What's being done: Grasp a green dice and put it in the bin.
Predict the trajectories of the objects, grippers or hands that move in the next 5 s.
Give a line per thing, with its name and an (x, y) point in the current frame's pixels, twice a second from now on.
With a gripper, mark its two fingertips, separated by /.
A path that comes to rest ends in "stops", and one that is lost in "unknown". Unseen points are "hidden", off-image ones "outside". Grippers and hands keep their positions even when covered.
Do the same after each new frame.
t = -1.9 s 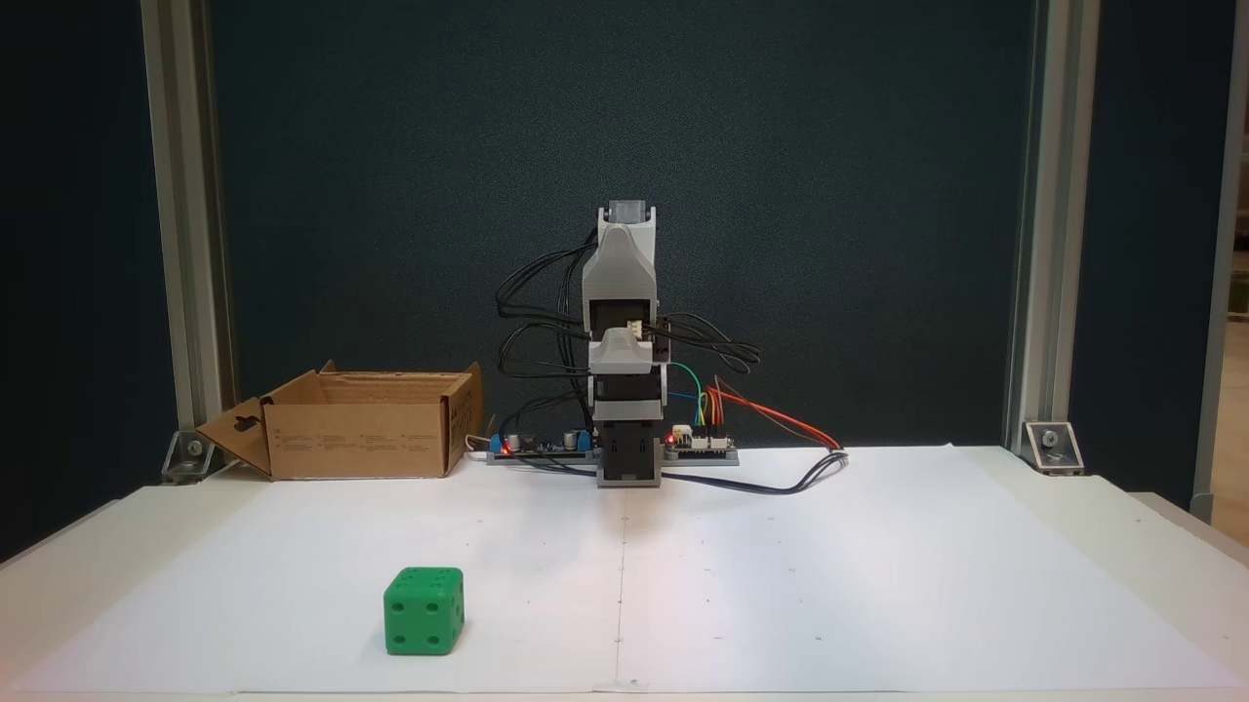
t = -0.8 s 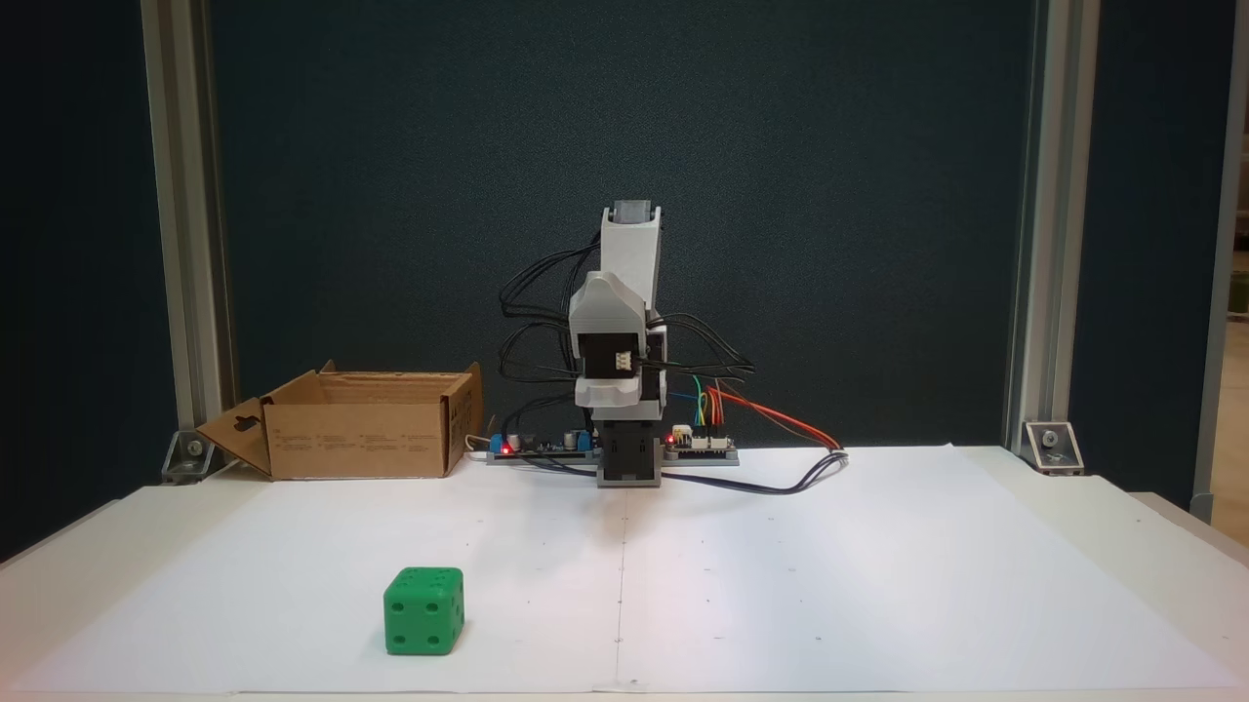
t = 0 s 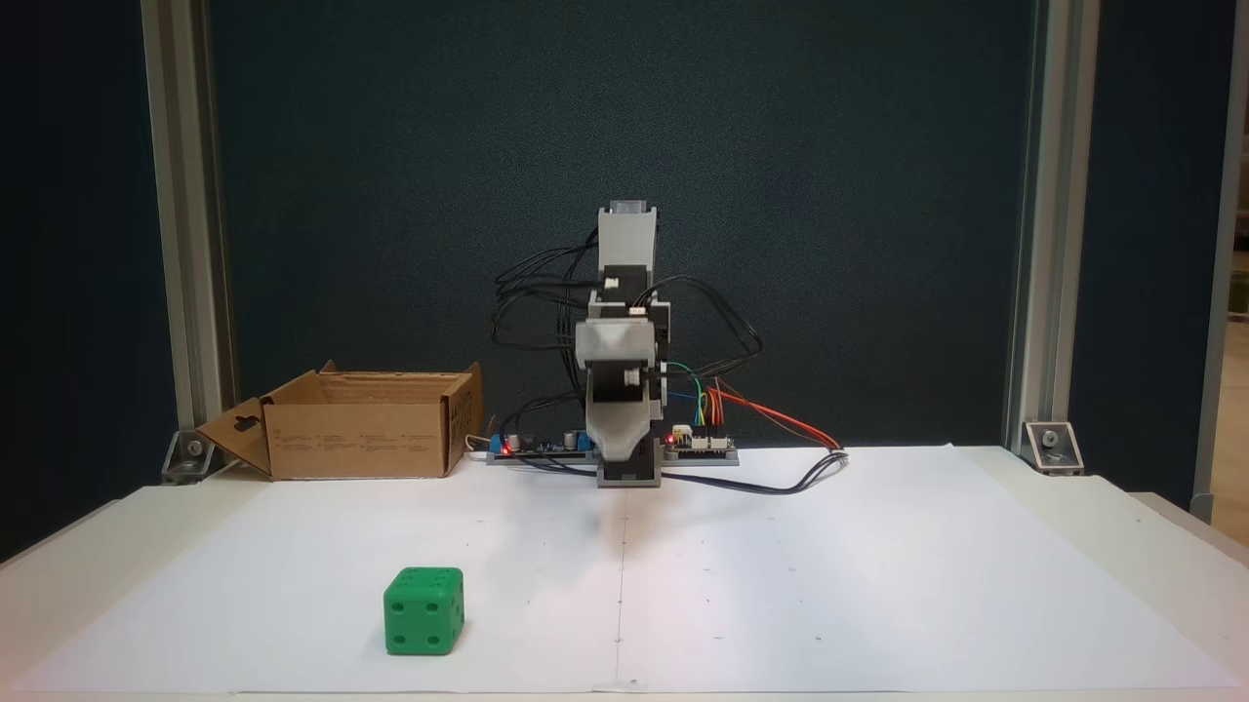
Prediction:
gripper: (626, 347)/(628, 423) (531, 403)/(556, 441) (467, 417)/(504, 416) (450, 362)/(481, 376) (424, 466)/(455, 455) (424, 552)/(455, 519) (425, 569)/(456, 532) (415, 606)/(447, 566) (411, 638)/(444, 593) (392, 664)/(430, 615) (386, 695)/(425, 641)

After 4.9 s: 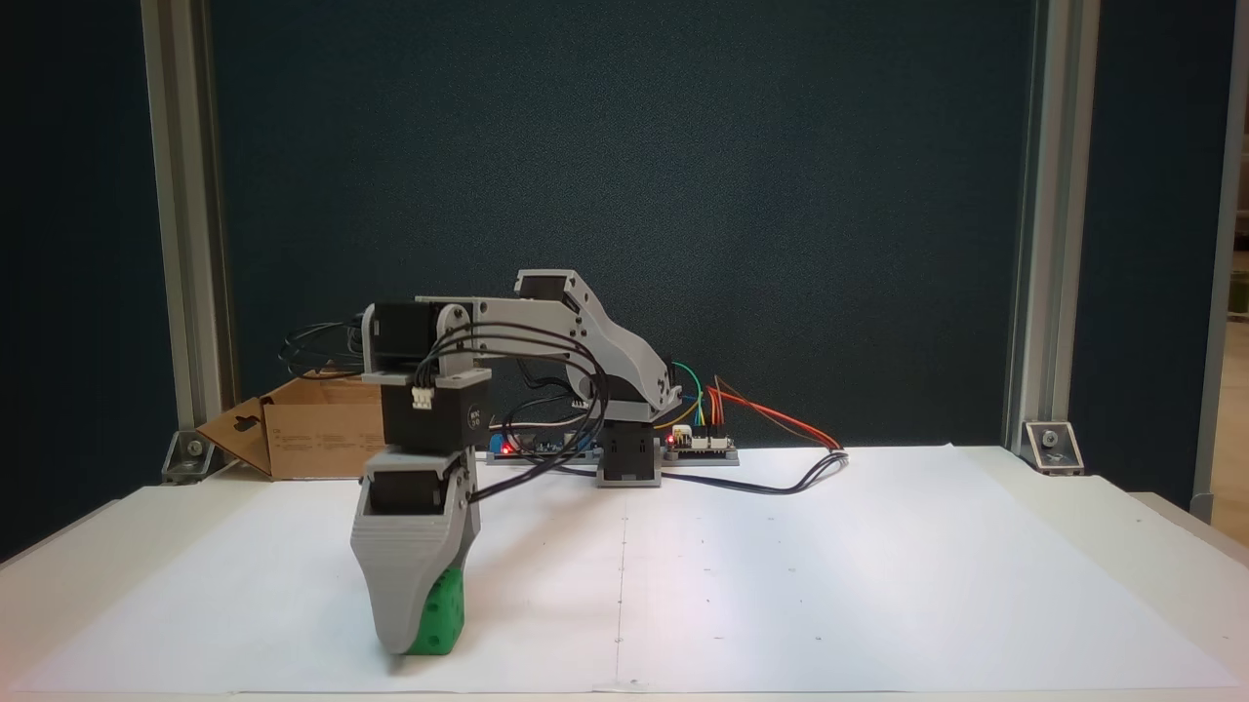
green dice: (424, 610) (424, 610) (426, 606) (428, 601) (421, 551) (400, 433) (379, 315) (366, 337) hidden hidden hidden
gripper: (386, 685)/(425, 633) (385, 696)/(420, 650) (389, 694)/(418, 656) (393, 686)/(413, 661) (482, 612)/(492, 587) (488, 324)/(498, 336) (312, 256)/(345, 274) (332, 338)/(363, 344) (305, 408)/(353, 412) (225, 269)/(290, 306) (407, 232)/(455, 295)

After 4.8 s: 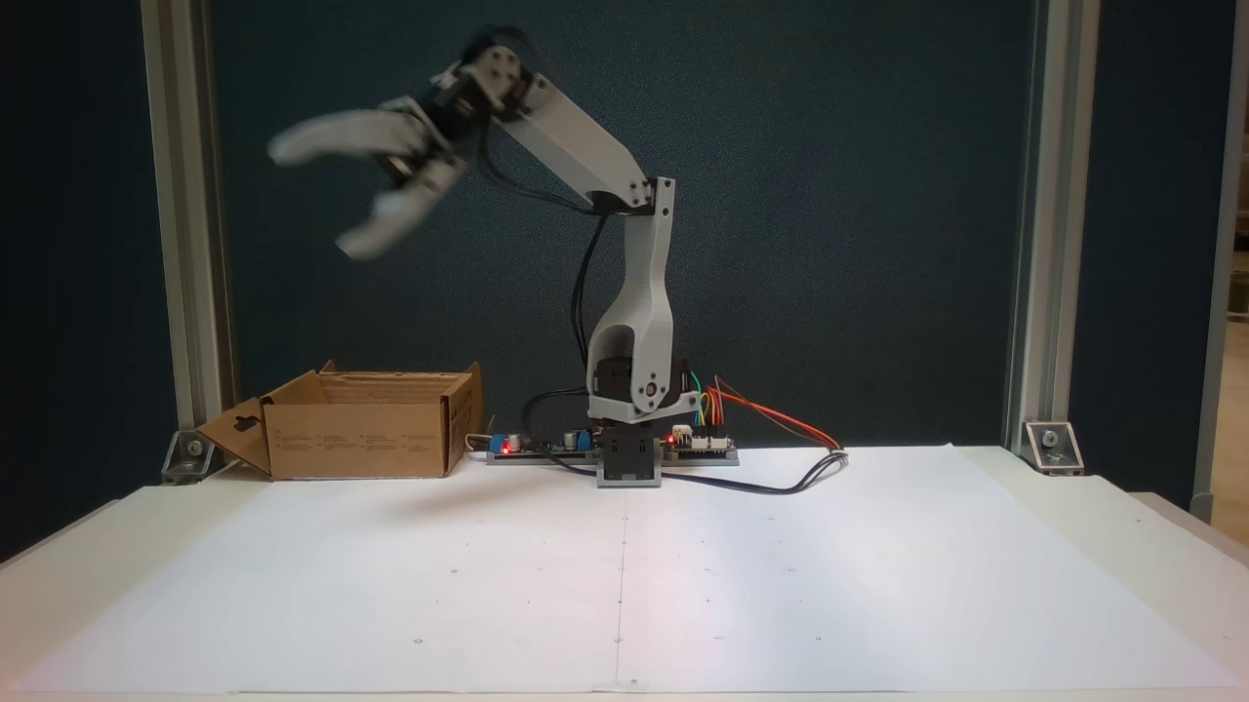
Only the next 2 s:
gripper: (252, 152)/(316, 226) (616, 300)/(621, 361) (605, 259)/(610, 346) (612, 325)/(615, 409) (616, 288)/(618, 372)

